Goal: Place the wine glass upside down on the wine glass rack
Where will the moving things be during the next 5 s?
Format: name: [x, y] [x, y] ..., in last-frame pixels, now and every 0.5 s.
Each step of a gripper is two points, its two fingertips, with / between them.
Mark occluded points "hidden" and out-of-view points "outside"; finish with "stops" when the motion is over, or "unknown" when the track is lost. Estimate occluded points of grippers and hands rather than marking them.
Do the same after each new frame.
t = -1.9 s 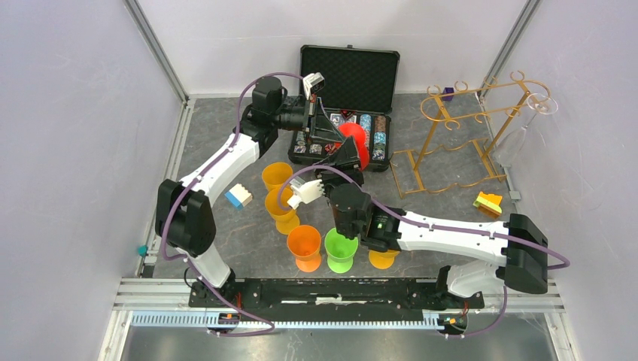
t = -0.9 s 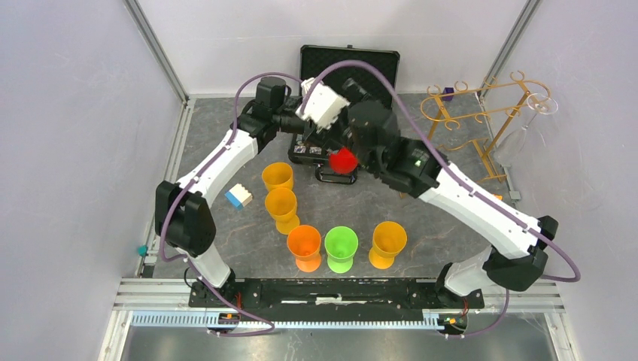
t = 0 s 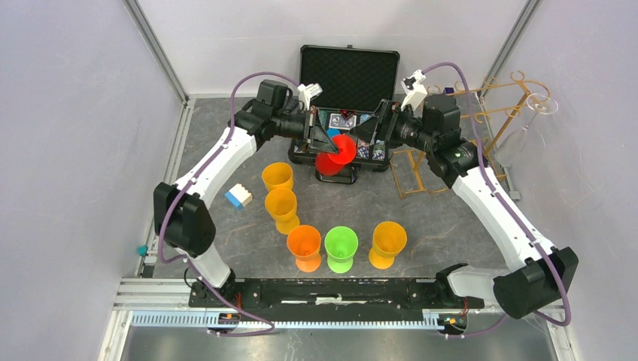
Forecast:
red wine glass: [334, 158] [341, 146] [350, 140] [351, 139] [356, 145] [359, 151] [363, 161] [379, 171] [405, 177] [437, 176] [464, 164]
robot's left gripper: [338, 151]/[338, 151] [343, 138]/[343, 138] [345, 136]/[345, 136] [341, 139]/[345, 133] [338, 141]/[344, 133] [330, 141]/[338, 132] stops
robot's right gripper: [351, 131]/[368, 132] [349, 136]/[356, 138] [350, 134]/[350, 134] [352, 132]/[352, 132] [354, 141]/[354, 141] [355, 148]/[355, 148] [359, 157]/[359, 157] [370, 169]/[370, 169] [391, 174]/[391, 174] [416, 170]/[416, 170] [456, 149]/[456, 149]

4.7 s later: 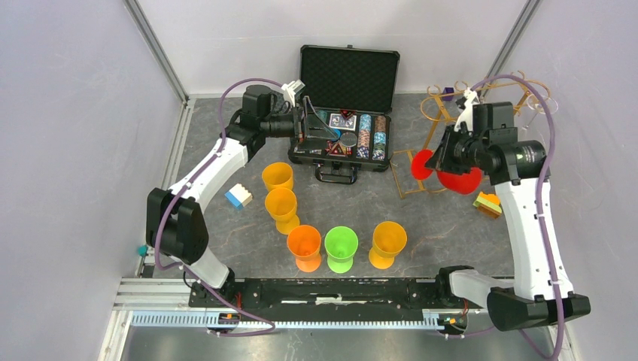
red wine glass: [451, 174] [476, 155] [501, 137] [514, 135] [510, 137] [511, 129] [511, 129] [509, 127] [502, 133] [498, 141] [495, 135]
robot's right gripper: [427, 165]/[427, 165] [471, 139]/[471, 139] [486, 120]/[486, 120] [506, 116]/[506, 116] [510, 122]/[510, 122] [523, 112]/[523, 112] [524, 113]/[524, 113] [523, 111]/[523, 111] [516, 109]/[516, 109] [513, 106]/[512, 113] [503, 108]/[501, 121]

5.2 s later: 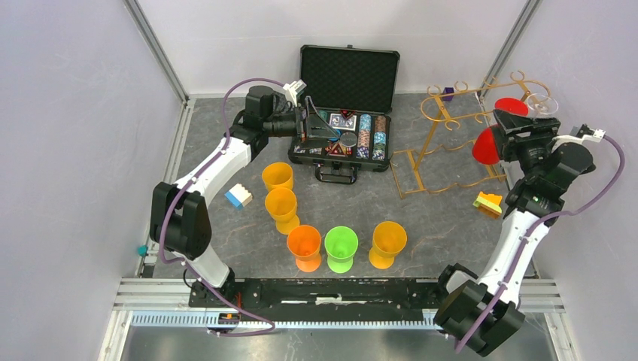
yellow-orange wine glass: [280, 185] [280, 185] [280, 185] [281, 185] [283, 182] [290, 174] [317, 161] [350, 162] [354, 161] [355, 162] [357, 166]
robot's left gripper: [330, 144]/[339, 136] [320, 156]/[334, 147] [294, 164]/[318, 163] [286, 170]/[304, 173] [296, 180]/[297, 180] [300, 174]/[300, 174] [324, 152]/[324, 152] [352, 155]/[352, 155] [355, 153]/[355, 153] [349, 151]/[361, 154] [318, 132]/[336, 136]
robot's right gripper: [497, 111]/[494, 126] [479, 130]/[479, 144] [460, 155]/[463, 169] [457, 159]/[460, 172] [455, 160]/[458, 174] [443, 160]/[449, 172] [424, 163]/[432, 174] [396, 172]/[404, 182] [380, 175]/[382, 178] [380, 178]/[380, 178] [390, 180]/[390, 180]

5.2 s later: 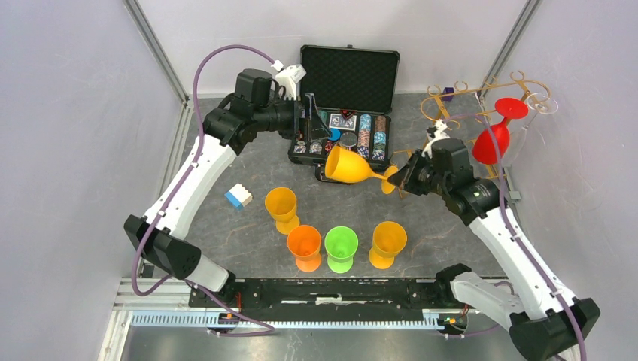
yellow-orange wine glass: [358, 169] [335, 177] [331, 153] [341, 154] [350, 155] [351, 160] [352, 160] [350, 157] [348, 155] [330, 153] [312, 155]
robot's left gripper: [313, 131]/[331, 134] [314, 133]/[331, 135] [311, 133]/[329, 134] [306, 131]/[323, 131] [307, 134]/[323, 132] [324, 139]/[330, 130] [336, 142]/[340, 134] [343, 143]/[344, 143] [344, 141]/[344, 141] [338, 142]/[338, 142] [324, 147]/[324, 147]
robot's right gripper: [390, 179]/[390, 179] [370, 173]/[370, 173] [370, 136]/[370, 136] [383, 122]/[383, 122] [367, 128]/[367, 128] [356, 144]/[356, 144] [349, 145]/[349, 145] [347, 148]/[347, 148] [350, 159]/[343, 137] [336, 158]/[339, 128] [340, 128]/[361, 99]

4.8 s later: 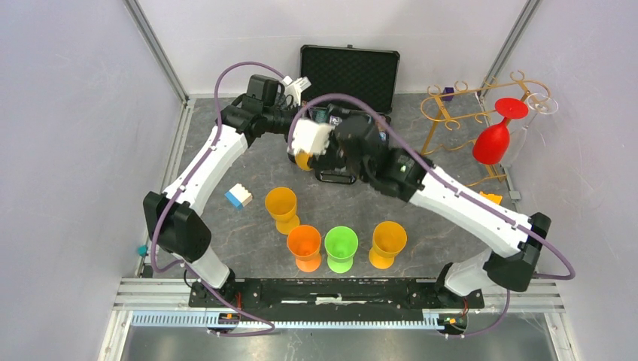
yellow-orange wine glass: [312, 155] [314, 154] [330, 150] [341, 142] [343, 145] [344, 148] [353, 152] [375, 160] [409, 179] [437, 192] [448, 179]
robot's left gripper: [327, 144]/[327, 144] [324, 146]/[324, 146] [336, 139]/[336, 139] [340, 131]/[340, 131] [340, 131]/[340, 131] [338, 133]/[342, 129] [335, 136]/[341, 131] [326, 140]/[337, 135] stops
robot's right gripper: [331, 145]/[344, 113] [347, 127]/[370, 108] [352, 144]/[364, 143] [350, 138]/[353, 139] [350, 132]/[350, 132] [350, 136]/[350, 136] [355, 139]/[355, 139] [371, 157]/[371, 157] [396, 182]/[396, 182] [422, 184]/[422, 184] [444, 162]/[444, 162]

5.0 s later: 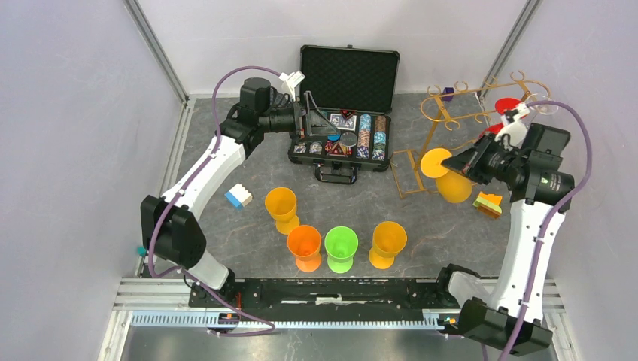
yellow-orange wine glass: [449, 179] [461, 155] [479, 139] [482, 137] [482, 139] [481, 138] [480, 137] [478, 136] [477, 135] [474, 135] [470, 141]
robot's right gripper: [444, 162]/[444, 162] [471, 135]/[471, 135] [493, 124]/[493, 124] [501, 123]/[501, 123] [501, 124]/[501, 124] [500, 124]/[500, 124] [494, 122]/[494, 122] [491, 121]/[491, 121] [495, 122]/[495, 122] [490, 117]/[490, 119] [490, 113]/[489, 125]

